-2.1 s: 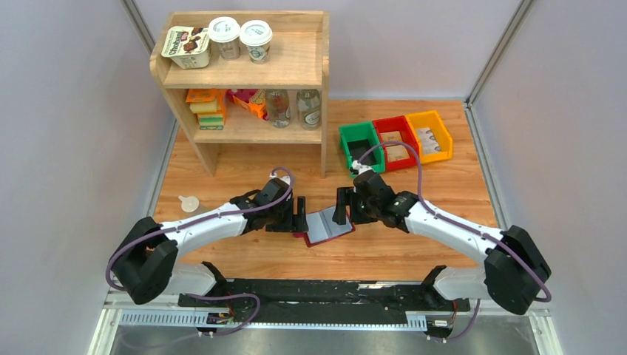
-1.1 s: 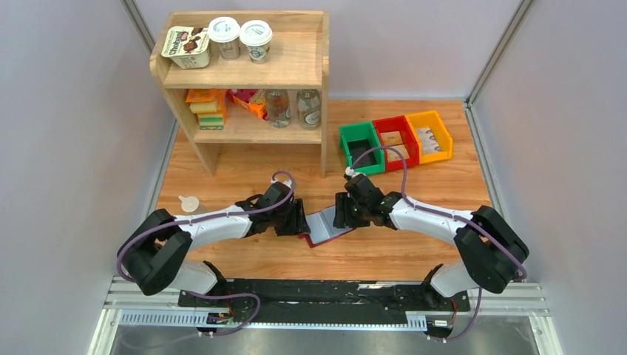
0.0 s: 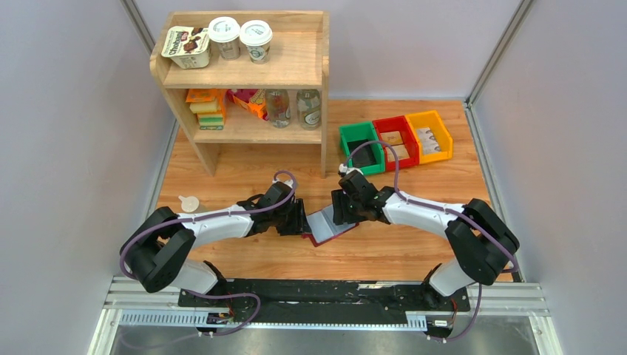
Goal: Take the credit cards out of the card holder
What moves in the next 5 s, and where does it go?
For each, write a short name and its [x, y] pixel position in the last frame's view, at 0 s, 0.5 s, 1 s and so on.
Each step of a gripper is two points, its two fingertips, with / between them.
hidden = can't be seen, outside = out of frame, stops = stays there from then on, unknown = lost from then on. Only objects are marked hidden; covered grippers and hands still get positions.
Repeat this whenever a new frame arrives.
red card holder: [329, 225] [328, 223] [327, 222] [326, 222] [324, 220] [321, 217] [319, 216] [319, 216] [319, 216] [317, 218] [313, 222]
black credit card: [340, 220] [338, 217] [337, 216] [336, 216] [331, 215] [325, 214] [323, 213] [323, 213] [323, 213] [321, 215] [317, 218]
robot's left gripper: [301, 232]/[311, 231] [301, 232]/[311, 231] [301, 232]/[311, 231] [301, 233]/[310, 232] [293, 230]/[307, 228] [304, 221]/[318, 217] [313, 216]/[322, 211] [317, 215]/[320, 212] [318, 213]/[320, 211] [318, 215]/[318, 215] [312, 220]/[312, 220]
robot's right gripper: [335, 220]/[349, 218] [329, 219]/[338, 217] [327, 221]/[333, 219] [326, 221]/[326, 221] [333, 213]/[333, 213] stops

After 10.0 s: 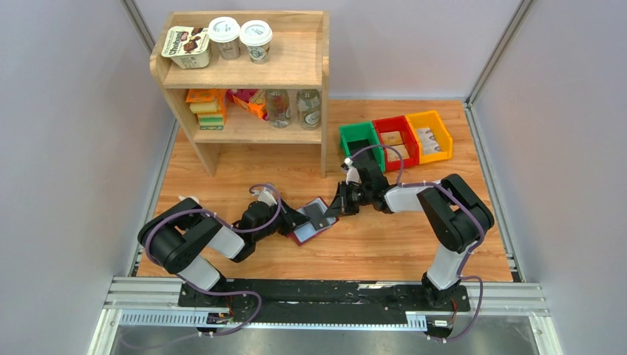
black credit card: [316, 217] [314, 218] [311, 219] [303, 220] [296, 220] [312, 211] [322, 210] [356, 179] [368, 154] [362, 154] [362, 155]
robot's left gripper: [311, 218]/[311, 218] [313, 216]/[313, 216] [305, 223]/[305, 223] [297, 225]/[297, 225] [288, 226]/[288, 226] [308, 208]/[308, 208] [317, 211]/[317, 211] [286, 186]/[298, 196] [246, 193]/[273, 200] [256, 201]/[282, 206] [266, 213]/[288, 213]
robot's right gripper: [326, 214]/[326, 214] [327, 214]/[327, 214] [327, 214]/[327, 214] [328, 213]/[328, 213] [333, 206]/[340, 206] [332, 201]/[343, 186] [327, 205]/[327, 204] [358, 173]/[358, 173] [375, 138]/[375, 138] [361, 140]/[374, 143] [350, 173]/[368, 174]

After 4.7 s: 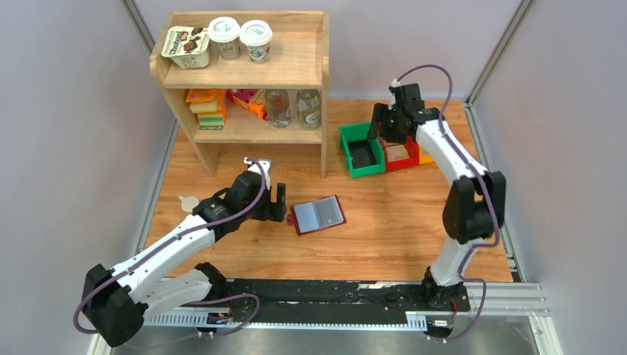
robot's left gripper: [260, 206]/[285, 209] [271, 212]/[291, 212] [279, 215]/[295, 216] [286, 222]/[296, 222] [288, 227]/[297, 227] [294, 228]/[300, 228] [297, 231]/[301, 231] [290, 226]/[299, 226] [295, 225]/[301, 225] stops
robot's right gripper: [369, 137]/[386, 140] [337, 203]/[352, 201] [325, 218]/[338, 215] [320, 216]/[334, 213] [321, 221]/[336, 218] [322, 221]/[328, 220] [315, 222]/[315, 222] [315, 212]/[330, 209] [317, 212]/[336, 208] [315, 213]/[326, 211] [301, 217]/[310, 216]

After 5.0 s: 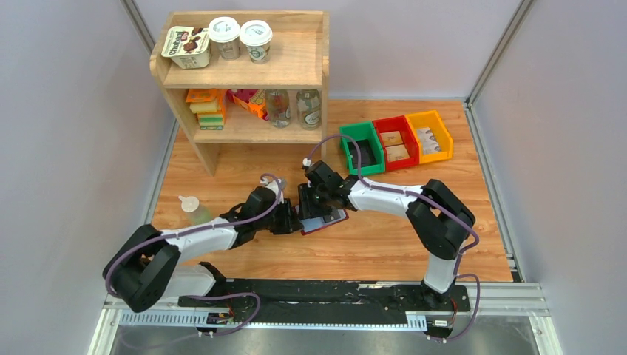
black credit card: [329, 211] [329, 210] [329, 210] [329, 209] [329, 209] [328, 209] [328, 207] [324, 210] [320, 212] [317, 215] [314, 217]
robot's left gripper: [299, 227]/[303, 226] [288, 217]/[301, 216] [307, 209]/[318, 206] [314, 211]/[322, 208] [317, 211]/[324, 208] [321, 209]/[323, 207] [323, 206]/[323, 206] [323, 209]/[324, 208] [318, 214]/[319, 213] [313, 218]/[313, 218] [308, 220]/[308, 220]
robot's right gripper: [300, 218]/[309, 216] [300, 207]/[311, 206] [329, 195]/[341, 196] [331, 204]/[339, 205] [331, 205]/[336, 206] [331, 206]/[336, 206] [331, 206]/[335, 206] [328, 210]/[331, 210] stops

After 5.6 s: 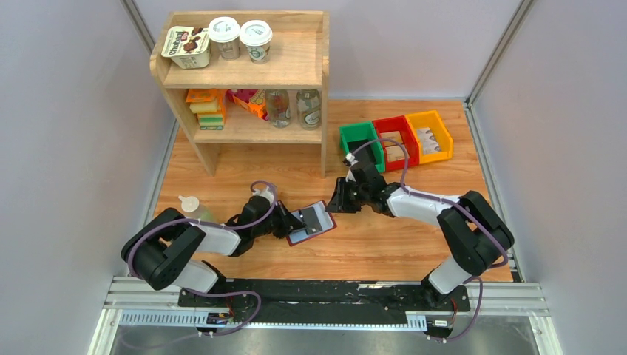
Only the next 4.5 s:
black credit card: [312, 221] [312, 221] [310, 221] [309, 222] [309, 222] [308, 222] [302, 224] [300, 223] [294, 221] [289, 213]
robot's left gripper: [306, 225]/[306, 225] [307, 224]/[307, 224] [305, 225]/[305, 225] [301, 226]/[301, 226] [301, 226]/[302, 226] [301, 226]/[301, 226] [297, 227]/[299, 225] [299, 225]/[299, 225] [291, 224]/[291, 224] [282, 217]/[282, 217]
robot's right gripper: [327, 209]/[330, 210] [318, 216]/[318, 216] [318, 216]/[318, 216] [317, 217]/[317, 217] [317, 217]/[317, 217] [317, 217]/[317, 217] [317, 217]/[317, 217] [317, 217]/[317, 217] [318, 216]/[318, 216] [320, 210]/[329, 209]

